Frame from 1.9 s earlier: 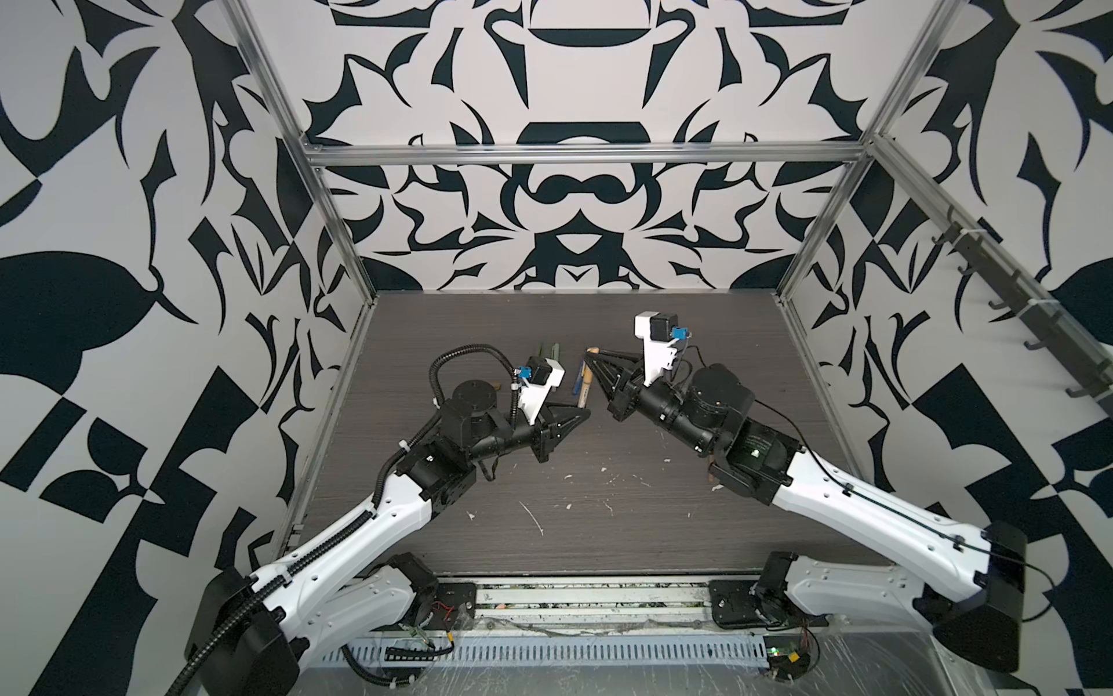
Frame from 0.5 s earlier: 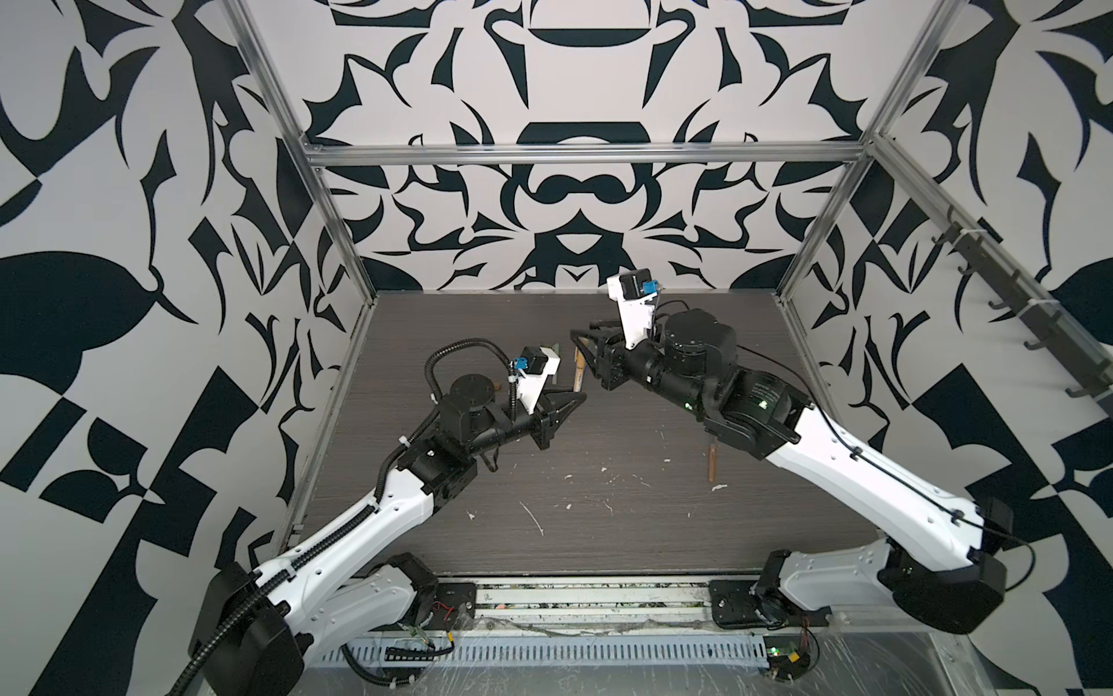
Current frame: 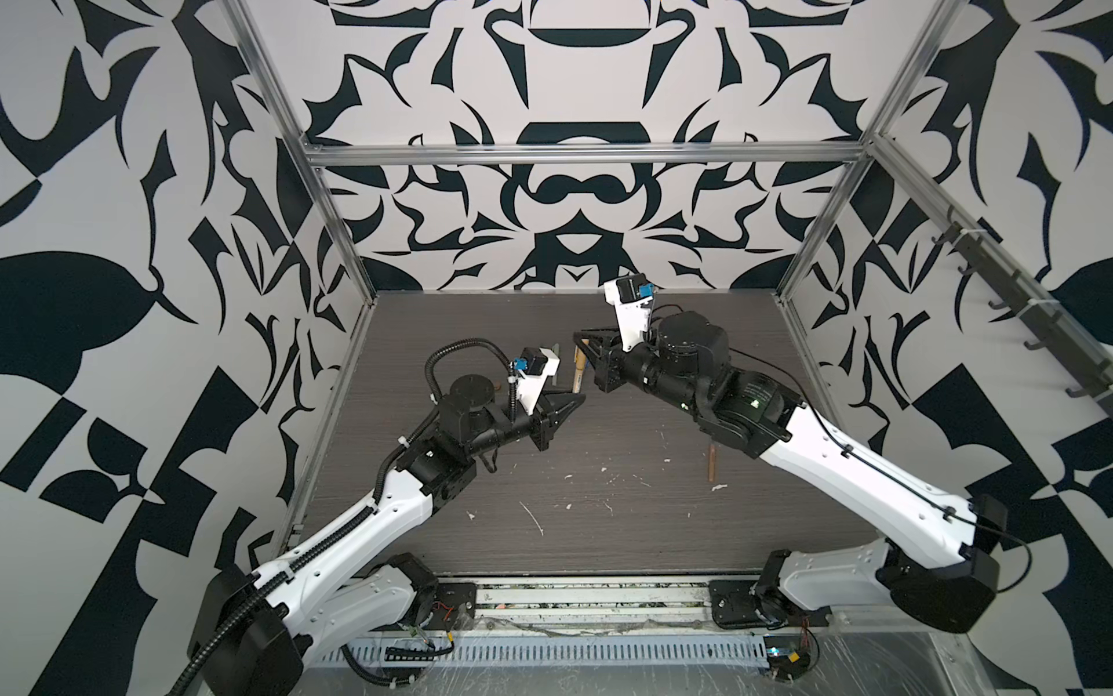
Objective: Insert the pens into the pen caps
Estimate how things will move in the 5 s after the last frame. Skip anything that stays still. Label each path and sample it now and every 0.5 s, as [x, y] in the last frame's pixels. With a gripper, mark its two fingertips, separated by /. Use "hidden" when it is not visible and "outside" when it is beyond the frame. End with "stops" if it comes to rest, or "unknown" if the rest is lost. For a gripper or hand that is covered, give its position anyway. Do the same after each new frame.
beige pen: [577, 378] [584, 378] [595, 380] [592, 381] [565, 382] [571, 375] hidden hidden hidden [605, 381] [605, 381]
tan pen cap: [579, 357] [588, 357] [601, 361] [597, 361] [568, 358] [574, 356] hidden hidden hidden hidden [610, 365]
robot's left gripper: [580, 391]/[583, 394] [583, 389]/[586, 392] [592, 390]/[595, 392] [594, 396]/[597, 399] [564, 409]/[567, 411] [574, 394]/[577, 395] [595, 378]/[599, 379] [594, 387]/[598, 387] [594, 389]/[599, 389] [594, 387]/[602, 388] [561, 348]/[583, 350]
robot's right gripper: [575, 338]/[579, 336] [585, 340]/[588, 339] [599, 347]/[603, 347] [602, 349]/[607, 349] [620, 371]/[637, 365] [670, 436]/[688, 435] [676, 441]/[694, 441] [688, 449]/[706, 450] [700, 449]/[718, 451] [710, 451]/[728, 453] [682, 449]/[703, 448]

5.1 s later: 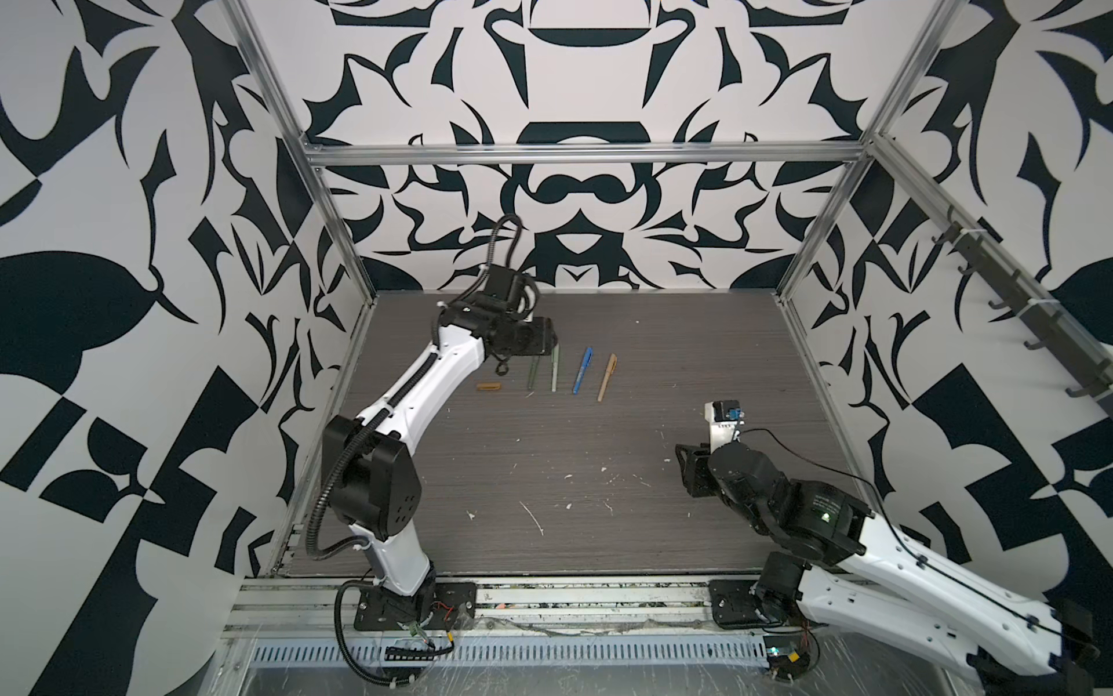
robot's left gripper: [526, 343]/[550, 342] [477, 364]/[498, 355] [481, 386]/[501, 378] [481, 399]/[501, 393] [477, 385]/[497, 382] [481, 385]/[498, 385] [483, 386]/[492, 388] [486, 390]/[493, 391] [492, 394]/[499, 394] [494, 397]/[501, 397] [532, 421]/[540, 422]
robot's right gripper: [676, 448]/[698, 447] [665, 447]/[687, 445] [665, 448]/[687, 446] [662, 450]/[683, 448] [660, 455]/[680, 453] [651, 459]/[664, 457] [651, 459]/[660, 458] [648, 460]/[656, 458] [647, 461]/[657, 460] [648, 460]/[657, 459] [663, 455]/[673, 455]

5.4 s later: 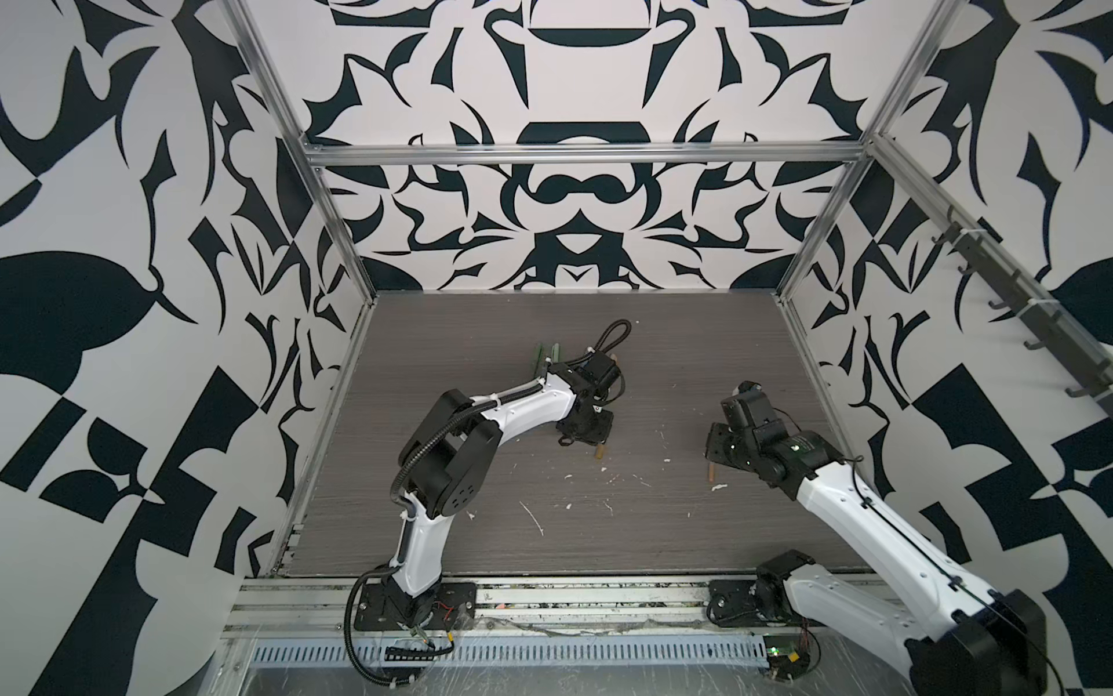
orange pen: [711, 459] [711, 459] [711, 459] [711, 459] [710, 458] [710, 458] [683, 443] [657, 427] [631, 412] [624, 408] [608, 405]
robot's left gripper: [590, 437]/[598, 439] [597, 439]/[606, 442] [580, 412]/[598, 420] [567, 420]/[589, 430] [568, 421]/[594, 435] [567, 423]/[594, 438] [578, 431]/[603, 445] [611, 439]/[626, 450] [624, 437]/[634, 444] [630, 434]/[634, 436] [613, 427]/[615, 428]
robot's right gripper: [713, 441]/[724, 445] [710, 451]/[727, 456] [710, 452]/[721, 455] [707, 446]/[714, 448] [707, 446]/[712, 447] [705, 445]/[709, 447] [689, 410]/[693, 411] [643, 407]/[647, 408] [630, 404]/[634, 405] [623, 402]/[627, 403] [631, 409]/[640, 409]

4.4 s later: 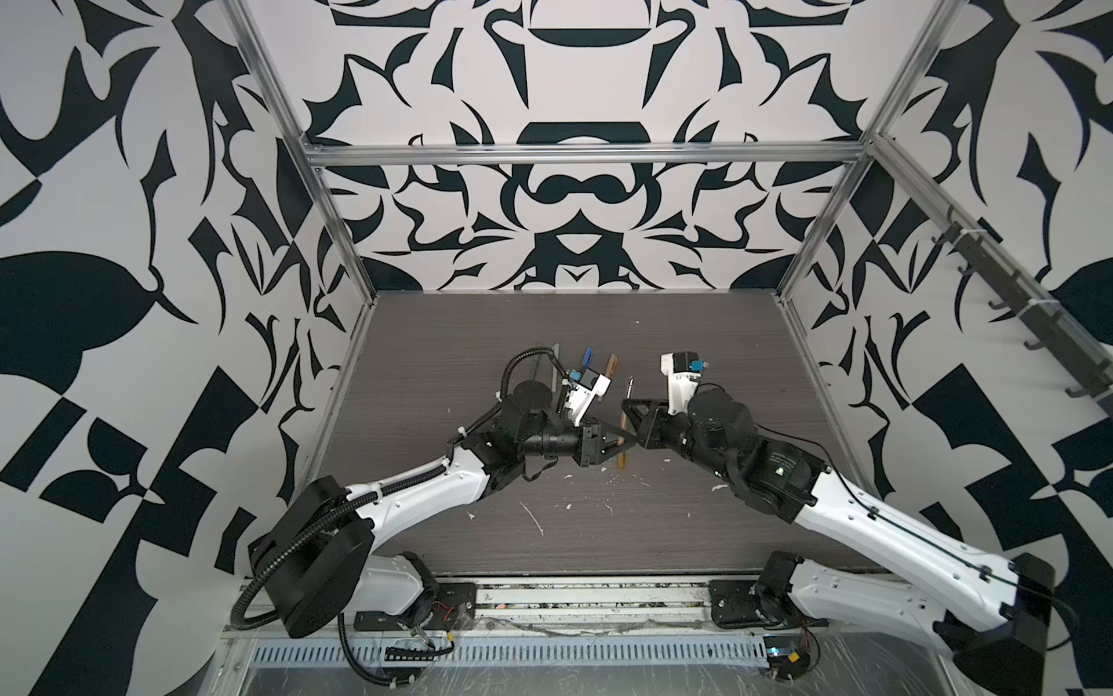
orange pen: [626, 409] [616, 405] [579, 402] [562, 419] [559, 420] [564, 423] [565, 423] [565, 423] [565, 421] stops
orange pen cap: [621, 456] [621, 456] [621, 456] [621, 456] [621, 456] [621, 456] [624, 456] [624, 455] hidden [615, 391] [596, 369]
robot's left gripper: [630, 434]/[635, 438] [621, 429]/[623, 430] [583, 427]/[586, 429] [567, 443]/[571, 445] [564, 444]/[567, 446] [569, 447]/[572, 449] [570, 448]/[573, 450] [571, 448]/[574, 451] [571, 448]/[574, 450] [570, 437]/[573, 439] [576, 439]/[579, 441]
robot's right gripper: [624, 403]/[627, 403] [624, 407]/[632, 407] [656, 422]/[660, 422] [637, 442]/[642, 442] [630, 454]/[635, 455] [621, 454]/[629, 455] [621, 452]/[628, 453] [618, 450]/[627, 451] [621, 448]/[625, 448] [617, 384]/[620, 384] [590, 367]/[594, 366]

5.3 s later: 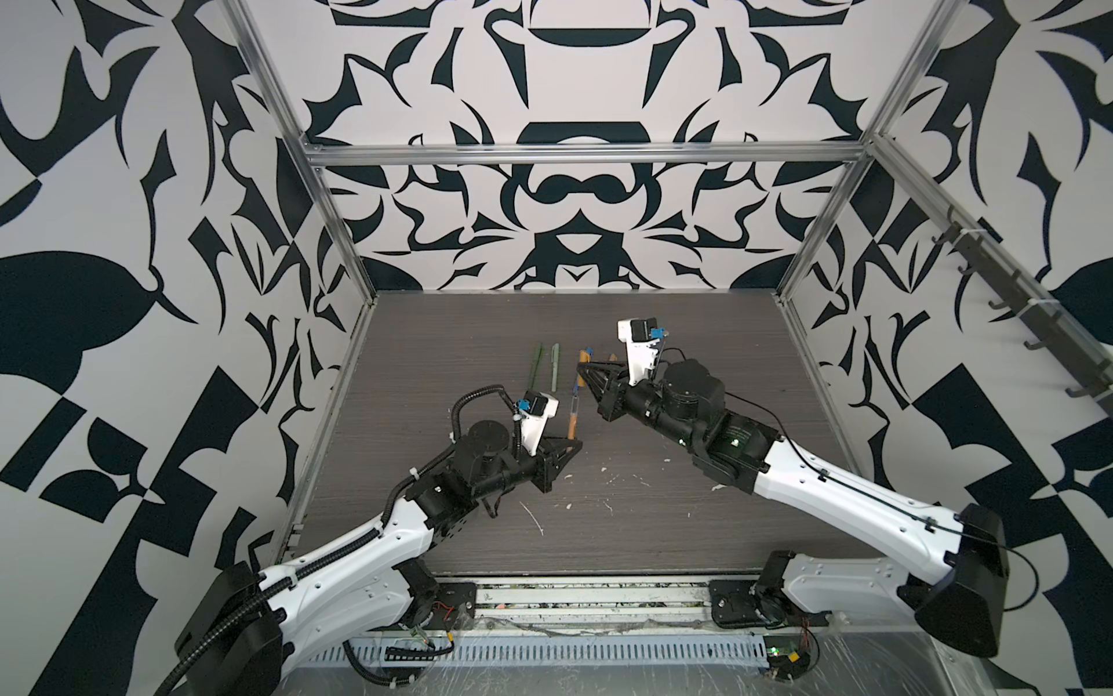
orange pen: [572, 416] [574, 416] [574, 417] [574, 417] [576, 417] [585, 399] [596, 391] [607, 395] stops
orange pen cap: [583, 367] [583, 365] [580, 376] [578, 387] [579, 391] [589, 375] [602, 367] [614, 372] stops
robot's left gripper: [577, 441]/[580, 443] [578, 442]/[581, 444] [578, 441]/[581, 444] [578, 442]/[581, 444] [579, 439]/[582, 441] [590, 412]/[593, 415] [597, 411]/[600, 414] stops
robot's right gripper: [581, 365]/[585, 364] [579, 364]/[583, 363] [577, 371]/[580, 370] [577, 382]/[580, 381] [576, 395]/[579, 394] [588, 407]/[595, 403] [624, 419]/[633, 416] [654, 400]/[666, 396] [613, 353]/[632, 347] [606, 348]/[618, 346] [604, 357]/[608, 357]

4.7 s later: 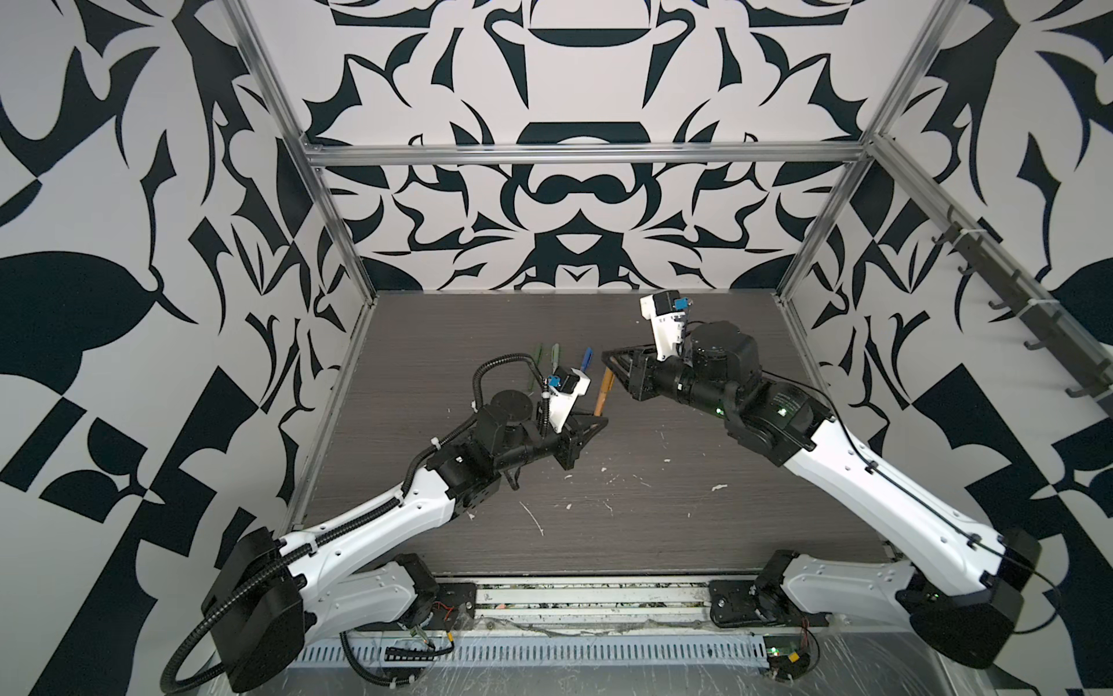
orange pen: [603, 395] [603, 398] [612, 398] [619, 397] [617, 393] [580, 380] [583, 348] hidden hidden [572, 374] [572, 374]
orange pen cap: [609, 372] [609, 376] [618, 375] [626, 374] [624, 371] [584, 358] [586, 327] [586, 324] hidden hidden hidden
robot's left gripper: [603, 416]/[606, 419] [603, 418]/[606, 420] [612, 416]/[615, 418] [615, 413]/[618, 416] [613, 410]/[616, 412] [581, 402]/[584, 404] [578, 364]/[582, 364] [573, 382]/[576, 382] [567, 381]/[570, 381] [566, 385]/[571, 385] [564, 371]/[575, 372]
robot's right gripper: [604, 355]/[613, 353] [604, 359]/[608, 358] [617, 364]/[620, 363] [622, 365]/[625, 364] [622, 361]/[625, 361] [629, 378]/[641, 375] [681, 434]/[694, 434] [696, 443]/[710, 444] stops

